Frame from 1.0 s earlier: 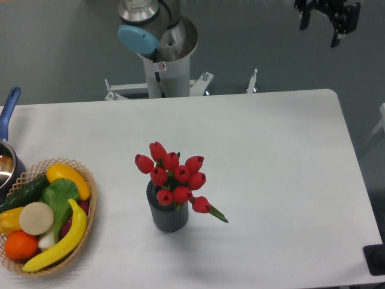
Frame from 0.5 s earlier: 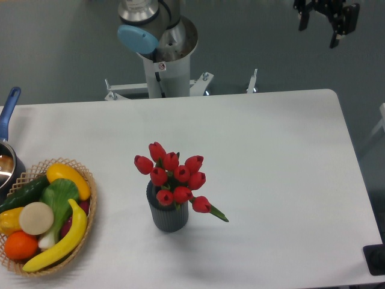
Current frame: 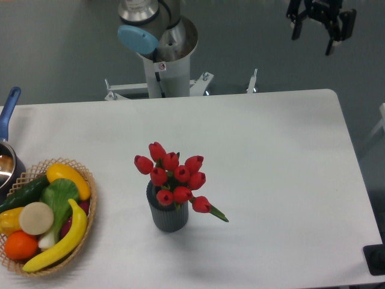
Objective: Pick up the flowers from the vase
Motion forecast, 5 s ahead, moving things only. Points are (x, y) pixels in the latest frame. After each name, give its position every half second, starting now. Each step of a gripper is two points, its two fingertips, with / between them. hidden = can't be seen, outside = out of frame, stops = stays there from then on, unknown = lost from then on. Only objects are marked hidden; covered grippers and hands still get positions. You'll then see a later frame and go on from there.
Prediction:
gripper: (327, 53)/(296, 39) (319, 66)/(282, 55) (314, 84)/(273, 75) (293, 110)/(253, 100) (255, 147)/(220, 130) (217, 165)/(186, 143) (211, 173)/(181, 149) (205, 184)/(177, 159) (198, 194)/(171, 167) (192, 200)/(166, 172) (185, 204)/(160, 175)

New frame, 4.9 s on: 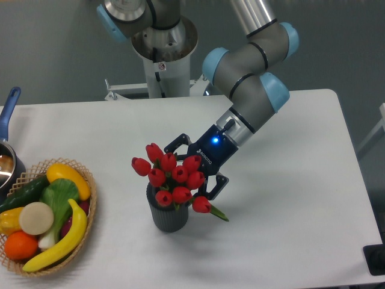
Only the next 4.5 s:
red tulip bouquet: (174, 181) (173, 179) (172, 177) (171, 176) (169, 159) (177, 141) (185, 125) (227, 108) (279, 90) (314, 78)
gripper: (186, 204)/(161, 175) (177, 201)/(160, 182) (175, 198)/(162, 183) (176, 192)/(161, 176) (172, 178)/(157, 162) (181, 165)/(163, 148) (187, 150)/(166, 133) (218, 132)/(194, 116) (287, 110)/(261, 98) (322, 100)/(296, 91)

